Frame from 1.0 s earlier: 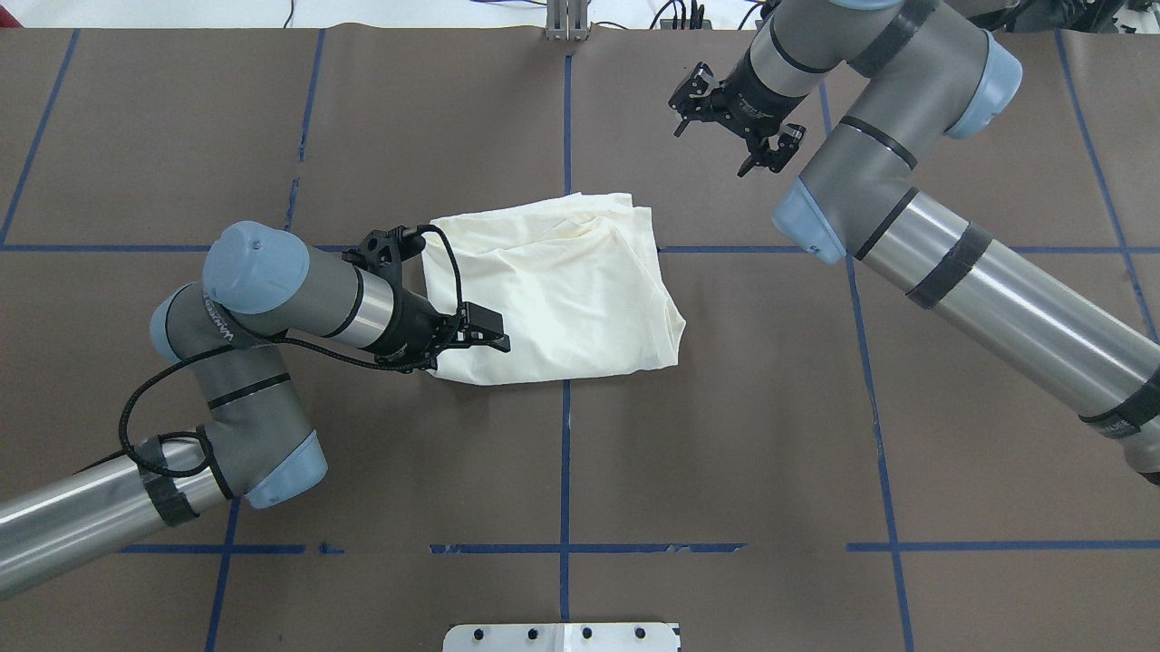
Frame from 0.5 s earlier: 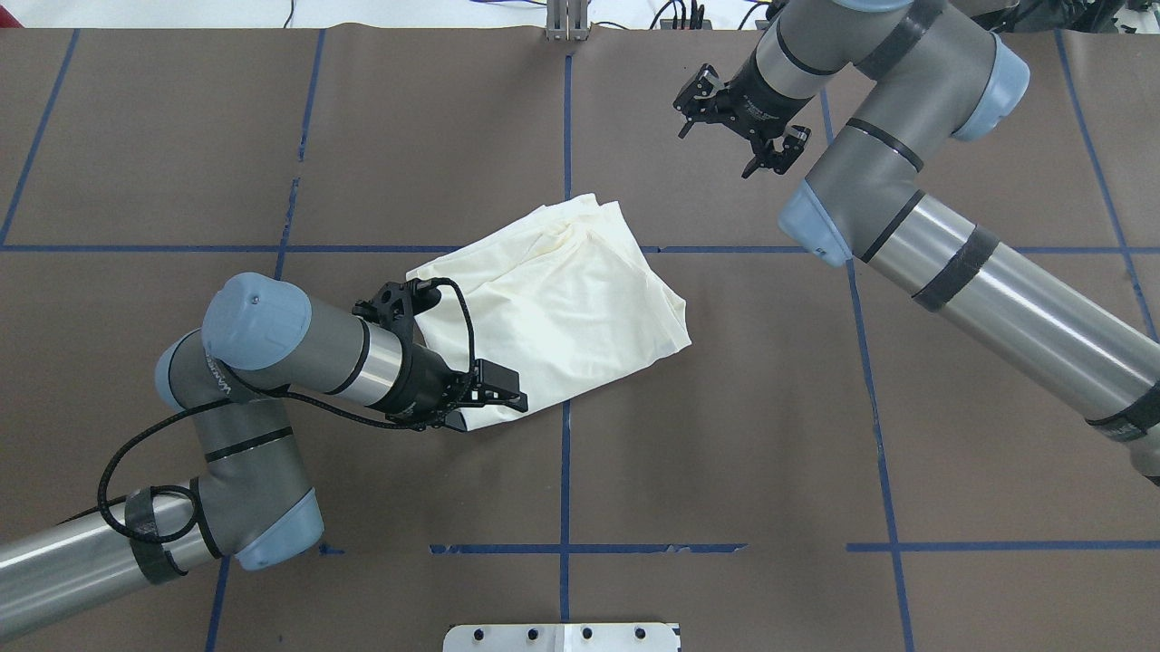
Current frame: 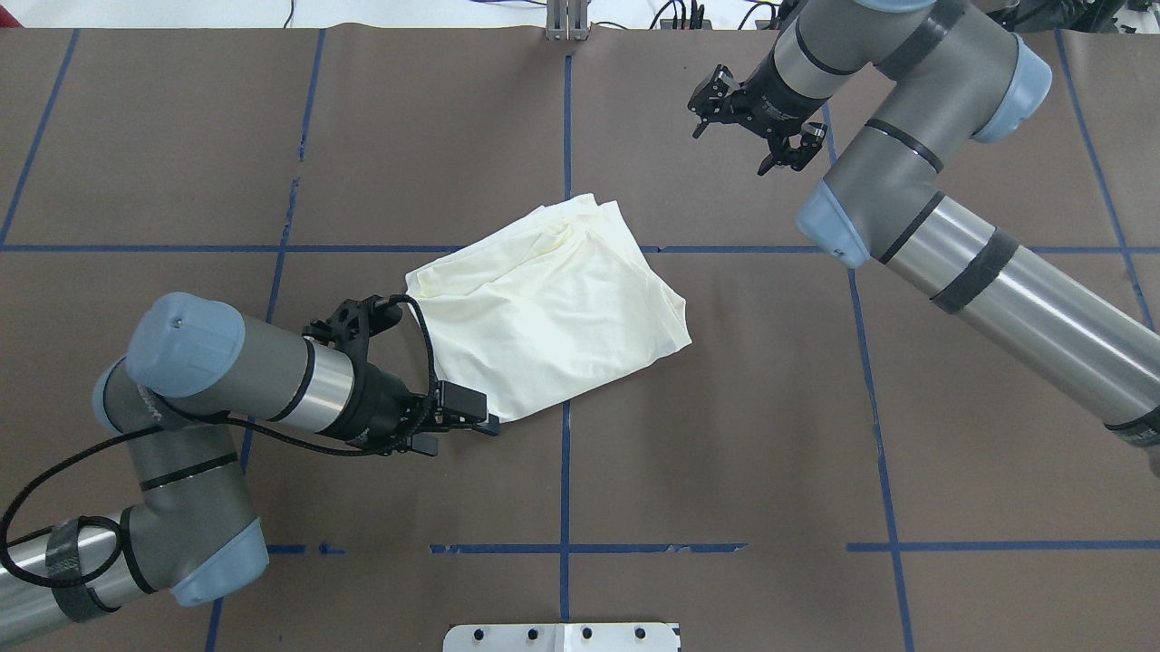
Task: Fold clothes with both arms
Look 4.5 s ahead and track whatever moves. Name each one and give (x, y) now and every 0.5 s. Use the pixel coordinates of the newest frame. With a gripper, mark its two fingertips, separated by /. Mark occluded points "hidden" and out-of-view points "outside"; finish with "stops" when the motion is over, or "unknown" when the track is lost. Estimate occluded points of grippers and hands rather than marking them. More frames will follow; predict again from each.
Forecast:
robot's left gripper: (442, 446)/(498, 428) (344, 344)/(399, 329) (147, 198)/(213, 199) outside/(7, 158) outside outside outside outside stops
robot's right gripper: (699, 135)/(758, 169) (790, 136)/(858, 154) (939, 159)/(1012, 156) (1130, 225)/outside outside outside outside outside stops

